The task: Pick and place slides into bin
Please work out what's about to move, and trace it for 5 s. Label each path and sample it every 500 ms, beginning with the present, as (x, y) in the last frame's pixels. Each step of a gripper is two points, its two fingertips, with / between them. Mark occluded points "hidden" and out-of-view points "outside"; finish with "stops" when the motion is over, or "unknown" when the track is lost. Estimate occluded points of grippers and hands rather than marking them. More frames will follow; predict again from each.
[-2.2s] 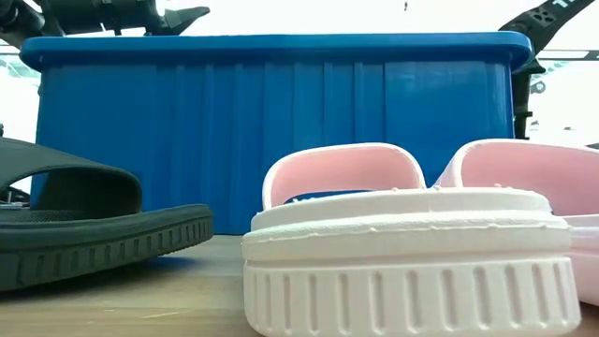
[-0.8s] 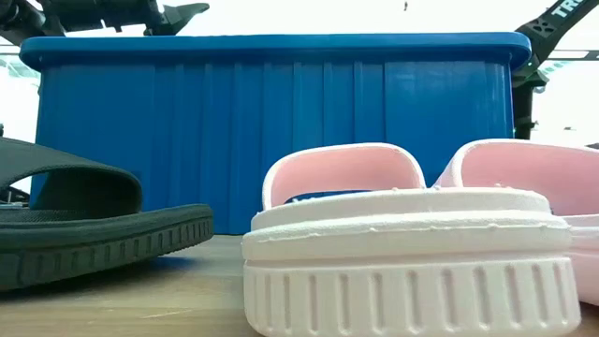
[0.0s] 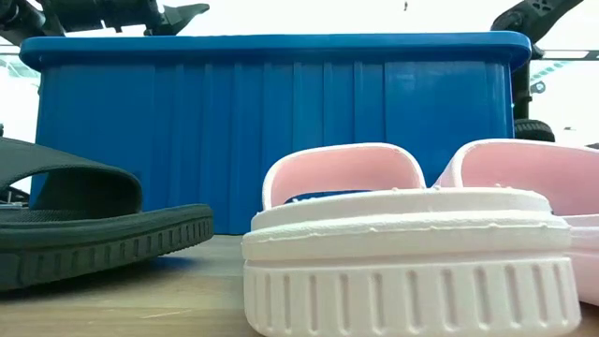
black slide sandal: (524, 153) (526, 135) (519, 115) (498, 85) (473, 51) (445, 28) (427, 21) hidden hidden (349, 26) (344, 39)
right gripper: (501, 164)/(517, 164) (503, 140)/(518, 140) (497, 117)/(513, 119) (480, 89)/(495, 93) (456, 58)/(468, 62) (426, 34)/(436, 37) (403, 30)/(414, 33) outside outside (346, 39)/(361, 41) (335, 70)/(350, 72)

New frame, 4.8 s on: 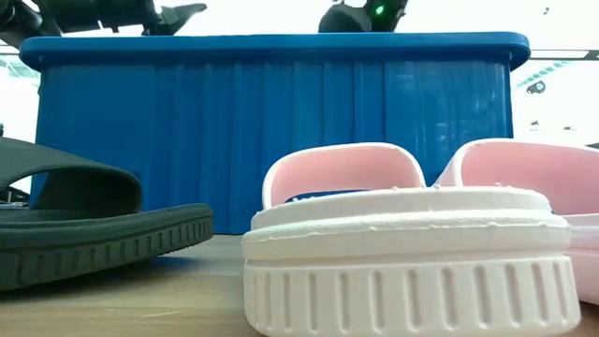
right gripper: (342, 52)/(357, 54) (325, 97)/(340, 98) (319, 136)/(334, 137) (323, 155)/(338, 157) (326, 161)/(341, 163) (325, 163)/(349, 165) (316, 164)/(360, 166) (311, 164)/(365, 166) (311, 164)/(365, 166) (312, 151)/(366, 153) (317, 89)/(370, 90)

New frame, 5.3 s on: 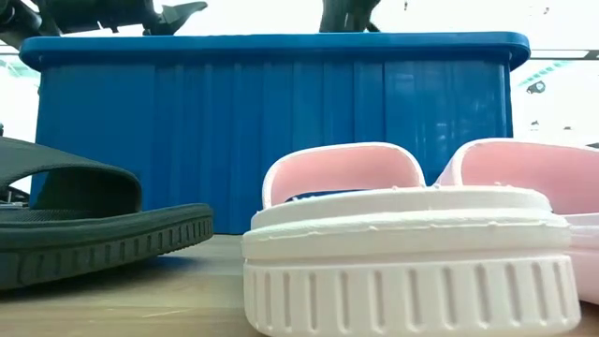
left gripper: (207, 5)/(166, 7) (190, 13)/(127, 18) (174, 22)/(88, 30) outside outside outside outside outside outside outside outside

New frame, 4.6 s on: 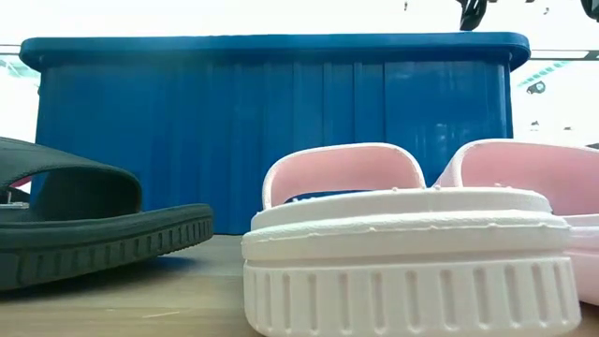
black slide sandal: hidden hidden hidden hidden hidden hidden hidden hidden hidden (278, 9) (241, 33)

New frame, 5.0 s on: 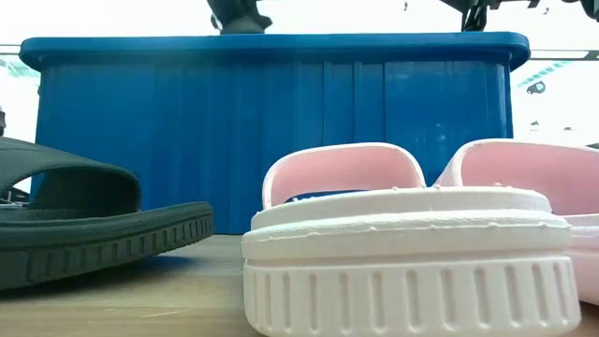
left gripper: (267, 26)/(220, 28) (253, 89)/(229, 89) (245, 128)/(224, 128) (234, 150)/(213, 150) (225, 161)/(202, 161) (225, 165)/(185, 165) (226, 167)/(172, 167) (226, 157)/(167, 157) (224, 132)/(163, 132) outside outside
right gripper: outside outside (416, 0)/(426, 1) (416, 0)/(425, 1) (416, 3)/(425, 5) (416, 3)/(425, 5) (416, 4)/(425, 6) (416, 6)/(425, 8) (416, 8)/(425, 10) (415, 14)/(425, 16) (414, 23)/(424, 25)

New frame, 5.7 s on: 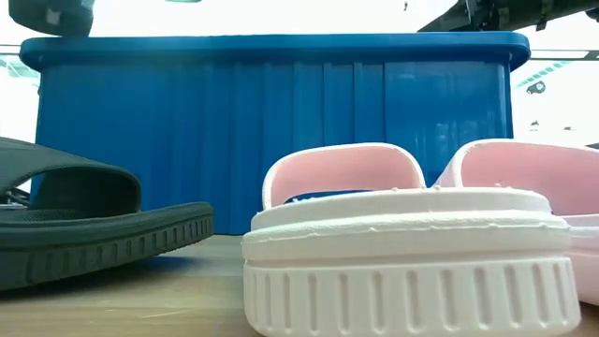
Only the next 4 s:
black slide sandal: (89, 218) (89, 218) (89, 218) (89, 218) (91, 223) (67, 189) (98, 14) hidden hidden
left gripper: outside outside outside (39, 107)/(0, 95) (13, 139)/(0, 142) (3, 75)/(0, 82) outside outside outside

